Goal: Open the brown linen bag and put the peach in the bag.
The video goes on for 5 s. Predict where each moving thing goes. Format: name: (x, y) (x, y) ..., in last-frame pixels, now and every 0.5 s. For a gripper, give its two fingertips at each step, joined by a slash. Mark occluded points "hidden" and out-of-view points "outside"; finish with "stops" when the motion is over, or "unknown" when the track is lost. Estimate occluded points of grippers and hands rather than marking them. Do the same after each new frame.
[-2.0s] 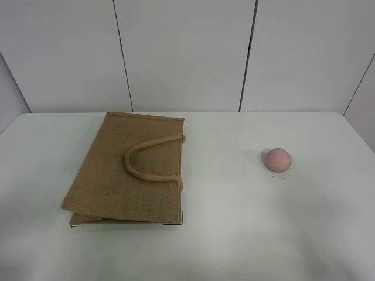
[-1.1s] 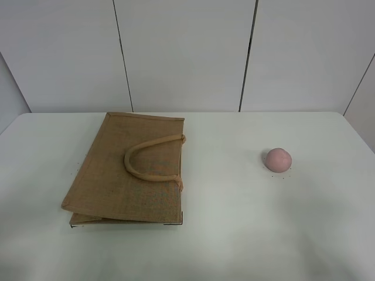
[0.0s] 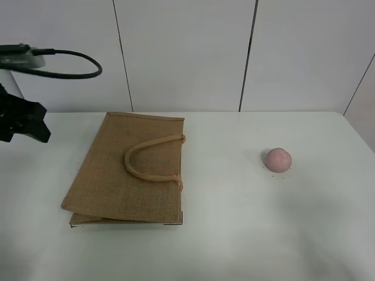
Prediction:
brown linen bag: (131, 170) (131, 170) (131, 170) (131, 170) (131, 170) (131, 169) (131, 168) (131, 167) (130, 162) (128, 153) (127, 151)
left gripper: (9, 142)/(47, 142) (70, 128)/(99, 130) (112, 139)/(138, 140) (118, 150)/(143, 151) (117, 157)/(141, 158) (117, 149)/(137, 151) (119, 132)/(132, 134) (121, 115)/(127, 116) (115, 90)/(120, 91) (105, 58)/(110, 60) (103, 51)/(108, 53)

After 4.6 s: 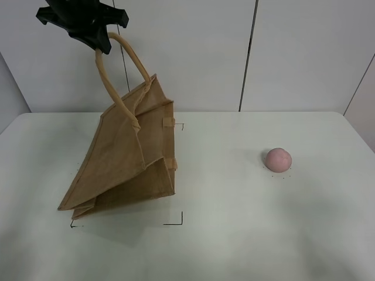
pink peach: (278, 160) (278, 160) (278, 160) (278, 160) (278, 160) (278, 160) (278, 155) (246, 139) (195, 117) (165, 123) (152, 127)
right gripper: outside outside (318, 140)/(367, 136) (279, 137)/(317, 131) (261, 147)/(294, 141) (261, 159)/(291, 153) (268, 156)/(282, 152) (242, 137)/(245, 135) (191, 115)/(193, 111) (162, 121)/(164, 117) (149, 127)/(151, 123)

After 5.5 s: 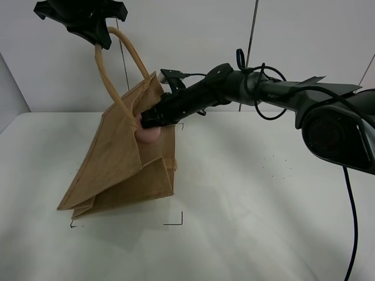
brown linen bag: (127, 151) (124, 150) (120, 150) (118, 152) (121, 153) stops
pink peach: (147, 128) (144, 133) (140, 138) (134, 144) (130, 154) stops
left gripper: (103, 47)/(108, 49) (103, 47)/(108, 49) (103, 47)/(108, 49) (103, 47)/(108, 49) (103, 47)/(108, 49) (103, 47)/(108, 49) (103, 47)/(108, 49) (103, 47)/(108, 49) (103, 47)/(108, 49) (103, 47)/(108, 49) (106, 60)/(111, 62)
right gripper: (142, 128)/(144, 124) (137, 134)/(139, 130) (132, 140)/(134, 136) (128, 143)/(131, 134) (130, 145)/(134, 125) (190, 128)/(220, 117) (241, 125)/(274, 118) (286, 133)/(322, 128) (306, 156)/(347, 150) outside outside

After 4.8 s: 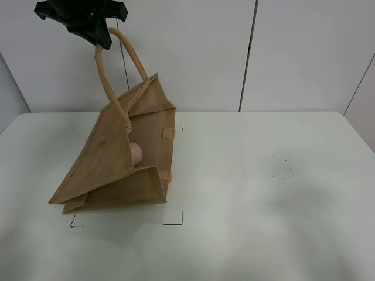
brown linen bag: (122, 151) (121, 158) (121, 161) stops
left gripper: (103, 47)/(108, 49) (113, 86)/(117, 88) (122, 117)/(125, 119) (110, 124)/(136, 128) (90, 95)/(118, 101) (60, 101)/(90, 102) (21, 115)/(57, 116) (0, 174)/(13, 175) outside outside outside

